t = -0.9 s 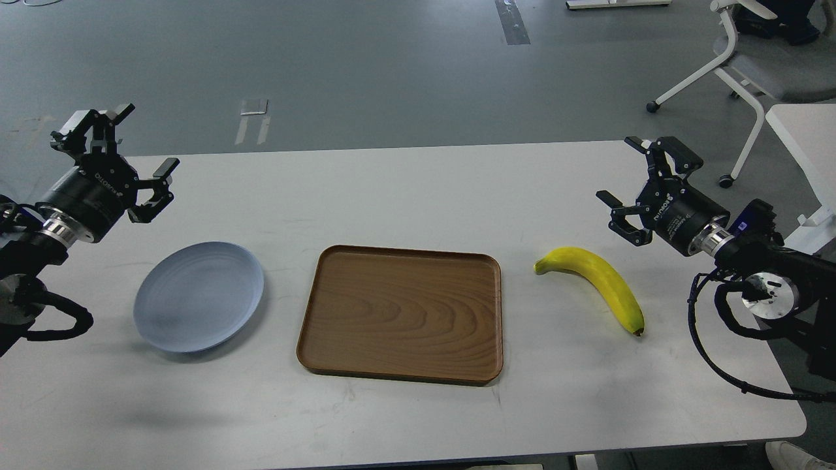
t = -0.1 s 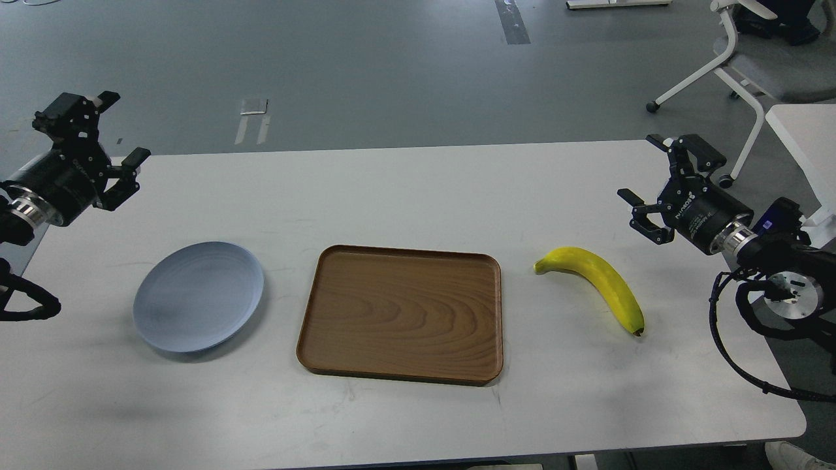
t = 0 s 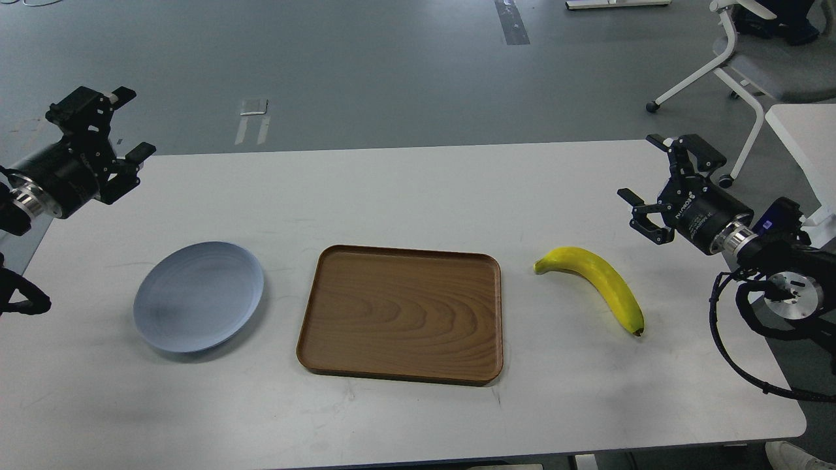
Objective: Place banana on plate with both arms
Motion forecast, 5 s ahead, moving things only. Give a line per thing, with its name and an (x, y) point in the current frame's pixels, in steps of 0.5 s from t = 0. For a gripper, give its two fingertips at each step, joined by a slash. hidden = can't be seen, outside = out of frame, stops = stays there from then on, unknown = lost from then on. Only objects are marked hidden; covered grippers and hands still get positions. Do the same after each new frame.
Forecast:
light blue plate: (199, 296) (199, 296) (199, 296) (199, 296) (199, 296) (209, 285) (314, 224) (403, 267) (437, 290) (443, 301) (451, 303)
robot's left gripper: (136, 89)/(152, 139) (225, 216)/(186, 210) (169, 265)/(125, 258) (163, 287)/(125, 285) (152, 286)/(152, 286) (156, 276)/(156, 276) (239, 170)/(239, 170) (377, 229)/(377, 229) (402, 249)/(402, 249) (413, 260)/(403, 255) (417, 221)/(380, 215)
robot's right gripper: (655, 135)/(625, 185) (653, 136)/(624, 186) (655, 133)/(625, 183) (655, 135)/(626, 186) (655, 136)/(626, 185) (656, 136)/(626, 186) (656, 135)/(627, 185) (659, 133)/(630, 183) (673, 129)/(643, 180) (676, 130)/(646, 180) (680, 128)/(649, 178)

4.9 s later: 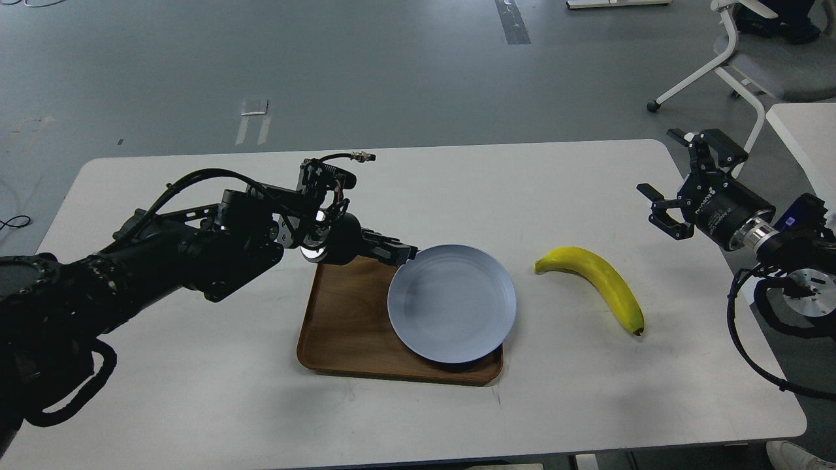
yellow banana: (598, 282) (598, 282) (598, 282) (598, 282) (598, 282) (599, 282) (563, 229) (474, 254) (450, 269) (448, 275) (447, 279)
robot's left gripper: (423, 248)/(387, 235) (298, 61)/(304, 113) (197, 103)/(230, 151) (191, 98)/(225, 145) (187, 96)/(223, 144) (189, 97)/(224, 145) (191, 93)/(227, 141) (191, 90)/(227, 139) (191, 90)/(227, 139) (191, 85)/(227, 134) (189, 80)/(225, 129)
robot's right gripper: (676, 129)/(646, 180) (686, 127)/(655, 178) (650, 147)/(654, 191) (593, 212)/(632, 211) (594, 273)/(633, 258) (605, 283)/(605, 283) (593, 227)/(593, 227) (472, 255)/(472, 255) (450, 276)/(463, 266) (445, 272)/(480, 246) (500, 109)/(533, 129)

